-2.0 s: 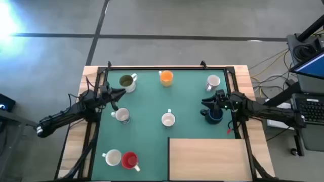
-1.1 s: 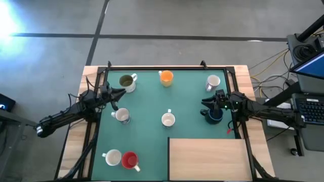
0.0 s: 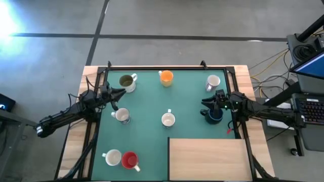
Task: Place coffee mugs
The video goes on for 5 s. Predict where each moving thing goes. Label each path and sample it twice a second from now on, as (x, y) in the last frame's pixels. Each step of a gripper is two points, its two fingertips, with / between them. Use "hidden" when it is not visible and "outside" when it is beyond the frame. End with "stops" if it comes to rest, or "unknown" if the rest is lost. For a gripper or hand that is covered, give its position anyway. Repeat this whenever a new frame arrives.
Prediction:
robot's right gripper: (200, 104)/(201, 102) (200, 103)/(201, 101) (202, 96)/(201, 94) (198, 90)/(200, 88) (200, 86)/(202, 84) (204, 85)/(207, 83) (204, 88)/(207, 86) (209, 83)/(212, 81) (207, 84)/(209, 83) (206, 86)/(206, 86) (201, 86)/(201, 86)

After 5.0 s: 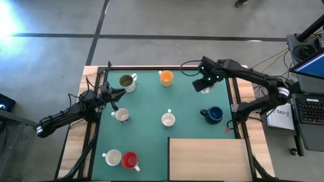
white patterned mug: (209, 84) (203, 104) (208, 130) (228, 146) (236, 149) (235, 153) stops
robot's right gripper: (201, 86)/(201, 86) (196, 105)/(196, 105) (205, 134)/(205, 134) (226, 152)/(226, 152) (233, 150)/(233, 150) (231, 155)/(232, 154) (232, 155)/(234, 152) (229, 150)/(230, 147) (223, 143)/(222, 140) (226, 142)/(224, 138) (231, 145)/(229, 143)

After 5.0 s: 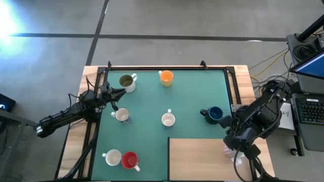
white patterned mug: (234, 151) (234, 150) (234, 150) (233, 150) (233, 150) (235, 154) (241, 166) (244, 171) stops
robot's right gripper: (231, 145)/(229, 143) (234, 145)/(231, 142) (232, 143)/(230, 141) (230, 142)/(228, 140) (229, 142)/(227, 141) (231, 147)/(231, 146) (238, 159)/(237, 159) (236, 164)/(236, 164) (240, 162)/(240, 162) (242, 162)/(242, 161) (243, 161)/(242, 161)

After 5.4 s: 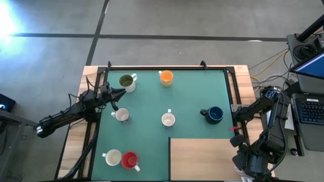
robot's right gripper: (243, 163)/(242, 161) (244, 165)/(241, 161) (248, 168)/(245, 164) (251, 170)/(248, 165) (249, 167)/(246, 163) (236, 156)/(234, 152) (211, 129)/(211, 126) (200, 113)/(201, 109) (202, 114)/(204, 110) (206, 114)/(210, 111) (209, 114)/(213, 112)

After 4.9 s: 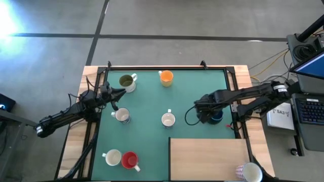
dark blue mug: (213, 115) (213, 115) (213, 115) (213, 114) (213, 114) (208, 120) (213, 134) (222, 146) (230, 150) (233, 150) (224, 150)
robot's right gripper: (209, 114)/(212, 112) (213, 112)/(215, 108) (213, 108)/(215, 104) (213, 109)/(214, 107) (217, 105)/(218, 105) (210, 108)/(210, 108) (221, 131)/(222, 131) (229, 139)/(229, 139) (237, 143)/(237, 143) (239, 143)/(240, 143) (230, 139)/(230, 139)

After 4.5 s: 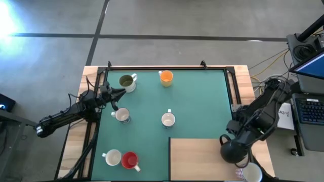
dark blue mug: (233, 150) (225, 150) (218, 150) (214, 150) (206, 152) (205, 153) (204, 154) (202, 153) (198, 150) (196, 149) (196, 150)
robot's right gripper: (240, 143)/(240, 143) (230, 139)/(230, 139) (222, 142)/(222, 141) (217, 141)/(217, 141) (210, 142)/(211, 141) (209, 145)/(210, 142) (210, 144)/(210, 144) (206, 142)/(206, 142) (202, 138)/(202, 138) (199, 139)/(199, 138) (198, 143)/(199, 140)

